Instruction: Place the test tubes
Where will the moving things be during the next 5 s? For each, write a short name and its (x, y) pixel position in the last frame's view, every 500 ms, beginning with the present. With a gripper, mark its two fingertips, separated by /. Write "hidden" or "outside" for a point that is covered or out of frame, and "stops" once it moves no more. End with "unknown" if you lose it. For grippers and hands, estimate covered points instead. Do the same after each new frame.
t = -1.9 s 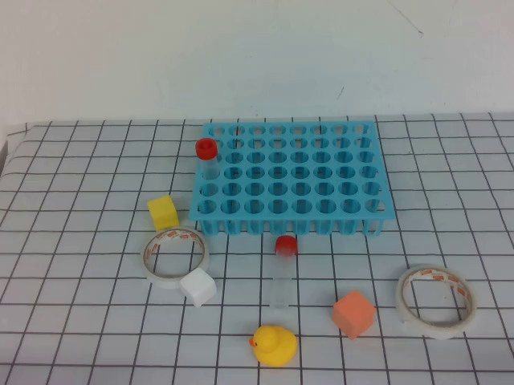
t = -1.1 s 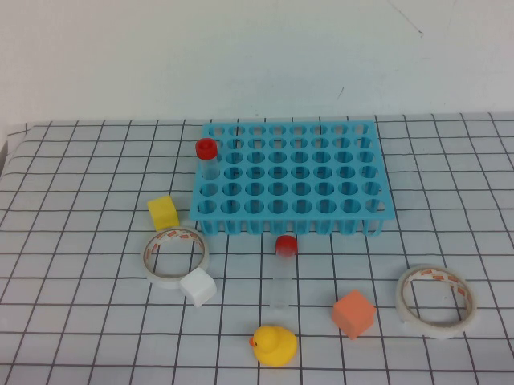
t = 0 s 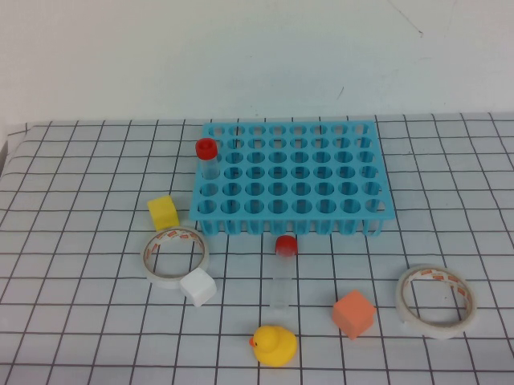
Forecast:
right gripper: outside outside outside outside outside outside outside outside (394, 275)/(400, 266) (353, 284)/(368, 274) (303, 296)/(327, 283)

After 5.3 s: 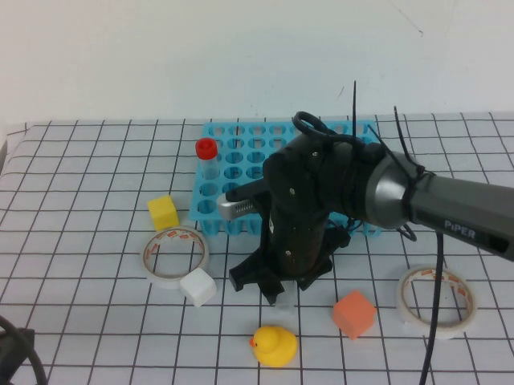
clear test tube with red cap: (283, 273) (280, 233) (287, 190) (230, 256) (198, 263) (179, 248) (145, 264) (134, 280) (133, 282) (117, 243) (130, 160)
left gripper: outside outside outside outside outside (84, 215)/(97, 225) (73, 208)/(122, 231) (108, 225)/(155, 249) (117, 230)/(149, 249) (103, 190)/(136, 211) (118, 107)/(151, 129)
right gripper: (272, 302)/(303, 288) (275, 262)/(299, 250) (286, 219)/(306, 210) (228, 284)/(248, 270) (190, 290)/(215, 273) (164, 274)/(195, 256) (130, 297)/(161, 272) (124, 316)/(153, 286) (123, 318)/(153, 288) (191, 298)/(217, 258) (367, 318)/(384, 294)

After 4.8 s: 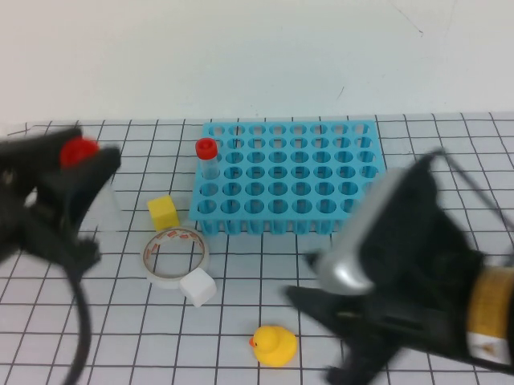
clear test tube with red cap: (94, 185) (185, 122) (208, 120) (210, 111) (213, 108) (216, 110) (224, 113) (235, 118) (238, 125) (233, 135) (231, 143)
left gripper: (78, 133)/(116, 156) (177, 69)/(204, 88) (205, 78)/(226, 92) (209, 67)/(230, 82) (218, 66)/(237, 82) (231, 72)/(247, 90) (235, 76)/(253, 90) (232, 78)/(258, 85) (228, 86)/(255, 90) (222, 99)/(248, 102) (219, 109)/(244, 112)
right gripper: (288, 294)/(310, 259) (485, 355)/(495, 346) outside outside outside outside outside outside outside outside outside

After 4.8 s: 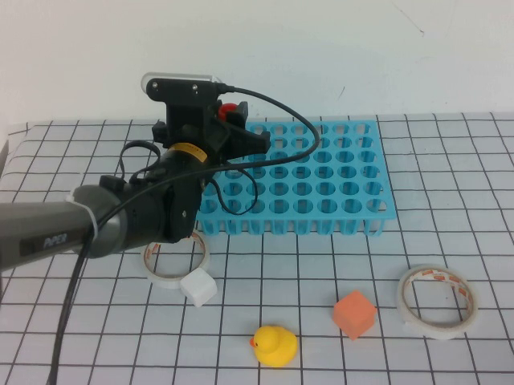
clear test tube with red cap: (230, 141) (231, 147) (231, 152) (231, 156) hidden (231, 164) stops
left gripper: (218, 107)/(243, 109) (219, 113)/(244, 116) (219, 119)/(244, 123) (214, 118)/(248, 121) (197, 67)/(245, 68) (181, 4)/(230, 3) outside outside outside outside outside

